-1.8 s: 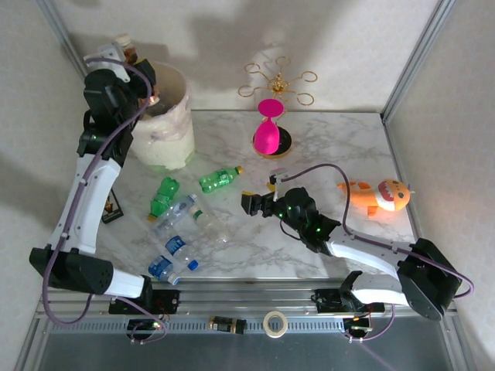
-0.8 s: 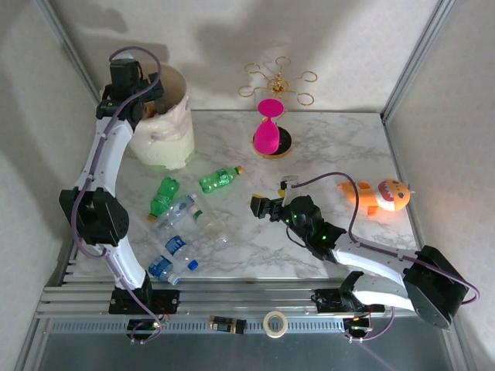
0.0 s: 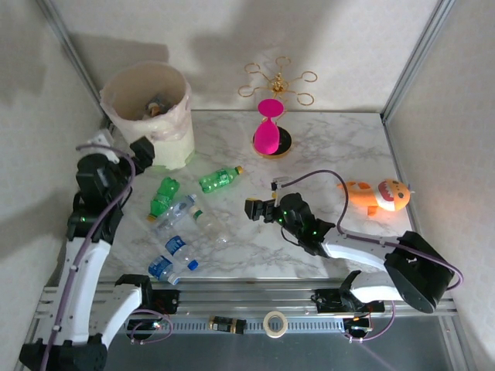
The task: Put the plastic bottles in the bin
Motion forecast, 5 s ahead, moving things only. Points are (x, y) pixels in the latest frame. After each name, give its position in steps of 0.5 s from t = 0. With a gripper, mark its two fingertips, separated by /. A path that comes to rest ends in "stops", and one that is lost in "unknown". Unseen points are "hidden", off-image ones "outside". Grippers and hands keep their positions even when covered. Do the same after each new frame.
clear bottle with green label: (210, 226) (210, 226) (210, 226) (216, 208) (223, 191) (228, 185) (230, 186) (213, 158) (179, 102) (147, 81) (149, 94)
robot's left gripper: (115, 151)/(143, 138) (154, 204)/(171, 187) (162, 201)/(176, 182) (164, 197)/(177, 179) (187, 188)/(200, 172) (214, 183)/(226, 170) (222, 177)/(228, 170) (213, 153)/(220, 146) (183, 88)/(193, 82) (127, 68)/(140, 60) (133, 87)/(146, 80)
robot's right gripper: (248, 200)/(272, 195) (221, 214)/(242, 206) (204, 233)/(224, 218) (210, 236)/(222, 225) (221, 202)/(234, 195) (222, 200)/(234, 192) (222, 199)/(235, 191) (226, 203)/(247, 191) (243, 198)/(267, 189) (250, 196)/(275, 190) (252, 198)/(277, 192)

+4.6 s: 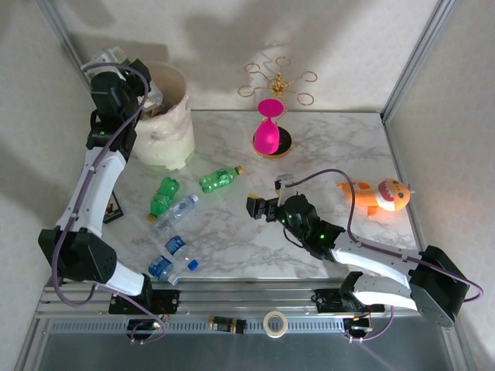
clear bottle with green label: (142, 82) (151, 97) (160, 104) stops
light green bottle with yellow cap: (220, 179) (220, 179) (220, 179) (220, 179) (220, 179) (220, 179) (221, 179) (226, 181) (228, 181) (217, 163) (188, 120)
robot's left gripper: (124, 70)/(137, 62) (137, 90)/(149, 83) (134, 92)/(157, 78) (126, 87)/(150, 71) (179, 141)/(201, 136) (198, 166)/(221, 162) (205, 171)/(229, 169) (215, 181)/(239, 181) (218, 185)/(236, 186) (222, 181)/(234, 182) (213, 145)/(227, 145)
robot's right gripper: (250, 196)/(275, 191) (253, 198)/(278, 193) (254, 198)/(279, 193) (254, 197)/(279, 195) (261, 185)/(286, 187) (268, 180)/(290, 185) (272, 182)/(293, 187) (274, 185)/(295, 190) (274, 186)/(295, 191) (276, 184)/(297, 189) (273, 186)/(292, 189)

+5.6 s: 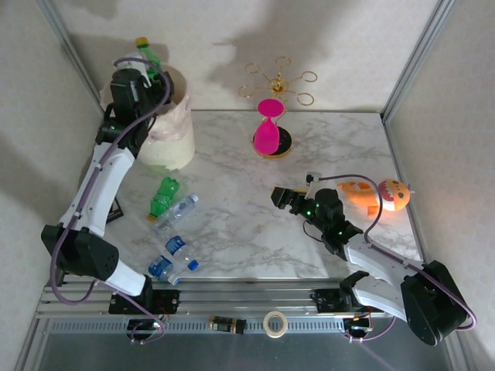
light green bottle with yellow cap: (153, 68) (146, 88) (139, 109) hidden (131, 115) stops
clear bottle with white cap: (176, 213) (176, 213) (176, 213) (176, 213) (176, 213) (177, 213) (186, 211) (190, 210) (191, 212) (194, 204) (208, 179)
blue-label bottle with blue cap: (176, 247) (176, 247) (176, 247) (176, 247) (176, 247) (177, 248) (183, 252) (187, 255) stops
robot's left gripper: (149, 80)/(165, 76) (144, 93)/(158, 89) (138, 95)/(166, 85) (136, 110)/(164, 99) (166, 176)/(191, 168) (164, 210)/(188, 200) (174, 208)/(197, 198) (178, 210)/(203, 203) (177, 212)/(199, 207) (186, 199)/(198, 197) (203, 179)/(214, 178)

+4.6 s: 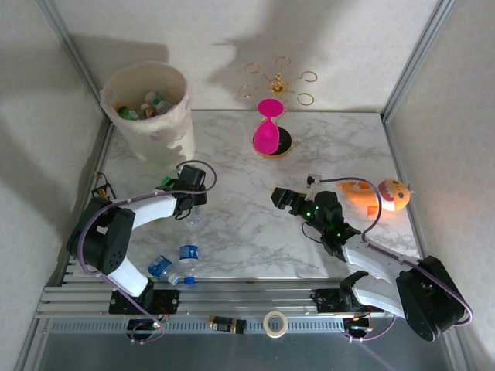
clear bottle with white cap: (194, 202) (211, 173) (205, 106) (156, 74) (155, 81) (158, 98) stops
robot's left gripper: (188, 194)/(200, 193) (206, 171)/(217, 170) (203, 102)/(215, 100) (147, 64)/(160, 60) (146, 71)/(159, 69) (139, 78)/(169, 73) (134, 75)/(166, 67) (157, 144)/(187, 137) (171, 209)/(198, 201) (174, 238)/(200, 229) (179, 243)/(201, 237)
robot's right gripper: (275, 189)/(293, 193) (274, 190)/(292, 194) (267, 195)/(283, 195) (262, 203)/(276, 199) (262, 203)/(276, 200) (261, 204)/(276, 201) (262, 203)/(276, 201) (262, 199)/(277, 199) (261, 196)/(278, 198) stops

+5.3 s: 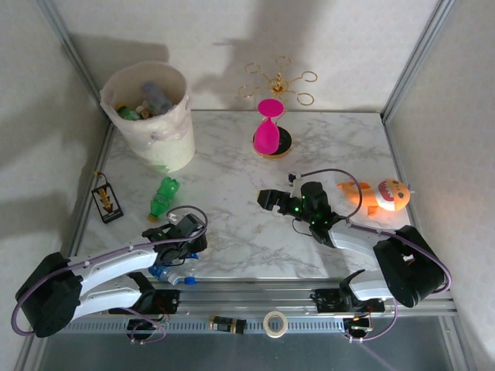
blue-label bottle with blue cap: (189, 256) (186, 204) (183, 152) (179, 100) (157, 80) (149, 75) (152, 99) (152, 110) stops
robot's left gripper: (182, 244)/(200, 239) (191, 228)/(204, 224) (202, 157)/(214, 152) (168, 83)/(183, 77) (133, 51)/(149, 45) (141, 70)/(155, 64) (140, 78)/(167, 67) (130, 64)/(158, 50) (141, 140)/(164, 127) (149, 185)/(170, 170) (153, 188)/(176, 176)
robot's right gripper: (258, 194)/(275, 197) (261, 192)/(278, 195) (265, 195)/(282, 197) (269, 193)/(286, 195) (272, 194)/(290, 196) (275, 194)/(293, 197) (276, 195)/(294, 197) (275, 195)/(293, 197) (271, 195)/(290, 197) (267, 198)/(285, 201) (267, 196)/(284, 199)

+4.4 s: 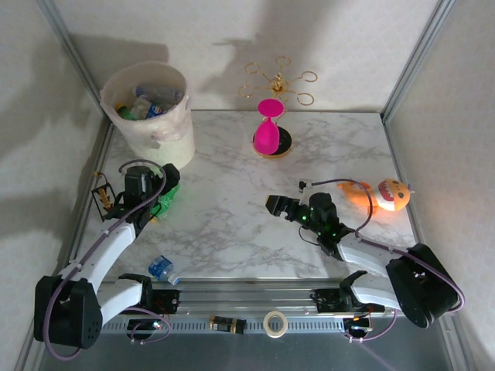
dark green bottle with yellow cap: (163, 199) (165, 199) (173, 201) (181, 200) (183, 198) (181, 189) (177, 161) (173, 123) (163, 88) (155, 77) (161, 92)
robot's left gripper: (149, 185)/(170, 169) (152, 192)/(174, 178) (161, 189)/(184, 178) (169, 195)/(189, 188) (173, 193)/(187, 189) (173, 184)/(186, 179) (172, 167)/(185, 161) (173, 130)/(185, 124) (153, 72)/(167, 65) (144, 68)/(158, 61) (147, 81)/(161, 75)
robot's right gripper: (268, 198)/(285, 201) (267, 196)/(284, 198) (267, 196)/(285, 199) (269, 194)/(286, 197) (269, 194)/(286, 197) (269, 194)/(286, 196) (270, 195)/(287, 197) (271, 195)/(286, 195) (273, 199)/(288, 199) (278, 200)/(295, 199) (281, 200)/(298, 199)

